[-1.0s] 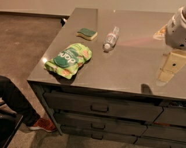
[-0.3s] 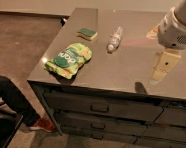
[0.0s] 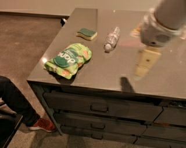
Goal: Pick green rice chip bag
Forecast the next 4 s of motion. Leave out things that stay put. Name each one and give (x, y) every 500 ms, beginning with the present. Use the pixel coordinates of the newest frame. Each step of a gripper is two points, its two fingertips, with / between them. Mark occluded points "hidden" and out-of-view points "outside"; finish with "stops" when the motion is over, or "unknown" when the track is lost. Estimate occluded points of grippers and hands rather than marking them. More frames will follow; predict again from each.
green rice chip bag: (69, 60) (69, 60) (69, 60) (69, 60) (69, 60) (69, 60) (69, 60) (69, 58) (72, 52)
robot gripper: (137, 78)/(131, 34) (121, 72)/(114, 31) (104, 64)/(97, 28) (91, 62)/(83, 30) (84, 63)/(75, 34) (79, 65)/(71, 39) (77, 65)/(70, 47) (77, 61)/(73, 49) (81, 55)/(77, 45)

